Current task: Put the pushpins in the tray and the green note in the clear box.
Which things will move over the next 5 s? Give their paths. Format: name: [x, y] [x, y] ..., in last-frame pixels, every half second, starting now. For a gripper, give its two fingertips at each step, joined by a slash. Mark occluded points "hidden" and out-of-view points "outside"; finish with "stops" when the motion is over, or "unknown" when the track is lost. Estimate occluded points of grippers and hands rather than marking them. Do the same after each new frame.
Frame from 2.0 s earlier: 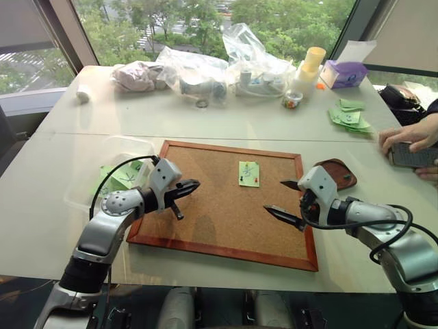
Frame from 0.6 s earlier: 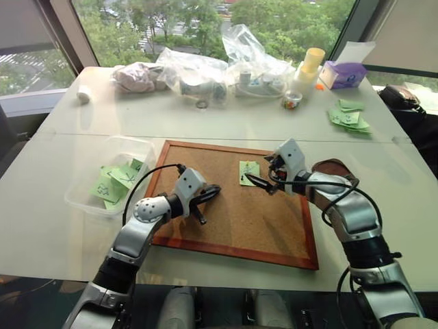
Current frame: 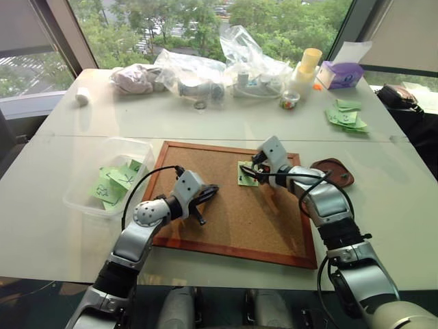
yellow pushpin: [252, 164] [268, 163] [290, 161] [328, 171] [328, 173] [336, 173] hidden [334, 174] [334, 173] hidden hidden
red pushpin: [255, 180] [253, 179] [253, 179] [250, 179] [250, 180] [252, 180] [251, 180] [249, 180] [248, 180] [288, 160] [328, 162]
right gripper: [240, 167]/[252, 160] [259, 164]/[268, 159] [285, 161]/[291, 158] [325, 171]/[329, 169] [324, 173]/[330, 169] [311, 171]/[333, 161] [263, 175]/[282, 165] [247, 180]/[256, 174] [246, 180]/[249, 178] [286, 159]/[289, 157] [325, 161]/[329, 158]

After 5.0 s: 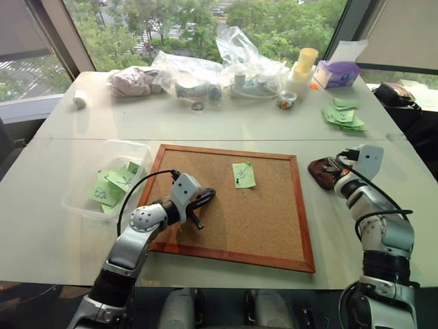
green note: [244, 175] [244, 175] [244, 175] [245, 175] [245, 175] [244, 175] [247, 173] [248, 171] [249, 178] [247, 185] [245, 186]
yellow pushpin: hidden hidden [342, 171] hidden [350, 173] [348, 173] [350, 173] [345, 171] [349, 172] stops
left gripper: [214, 189]/[216, 192] [214, 189]/[216, 192] [214, 189]/[216, 192] [214, 189]/[217, 192] [214, 188]/[216, 191] [213, 188]/[215, 191] [214, 188]/[216, 191] [197, 180]/[199, 183] [222, 161]/[225, 164] [240, 161]/[244, 164] [241, 171]/[245, 173]
right gripper: [325, 161]/[329, 158] [323, 164]/[332, 160] [316, 158]/[339, 155] [274, 167]/[295, 161] [242, 181]/[253, 172] [234, 182]/[238, 177] [237, 177]/[240, 174] [237, 178]/[239, 174] [236, 183]/[238, 179] [234, 189]/[236, 186] [232, 190]/[234, 187]

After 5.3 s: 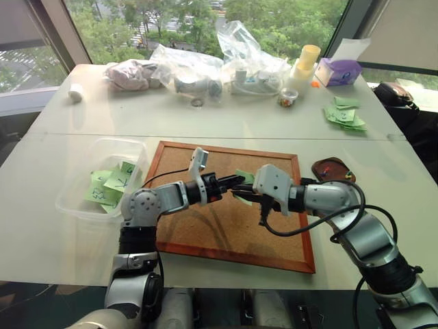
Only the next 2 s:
green note: [244, 187] [228, 175] [220, 168] [202, 154] [157, 130]
black pushpin: [233, 190] [296, 161] [330, 160] [333, 171] hidden
clear plastic box of notes: [103, 179] [99, 178] [97, 178] [95, 178] [91, 178]
left gripper: [242, 176]/[245, 179] [227, 165]/[229, 167] [220, 157]/[222, 159] [201, 142]/[204, 144] [156, 118]/[159, 120]
right gripper: [231, 191]/[233, 188] [294, 161]/[297, 158] [328, 160]/[331, 157] [328, 168]/[341, 164] [313, 156]/[335, 146]

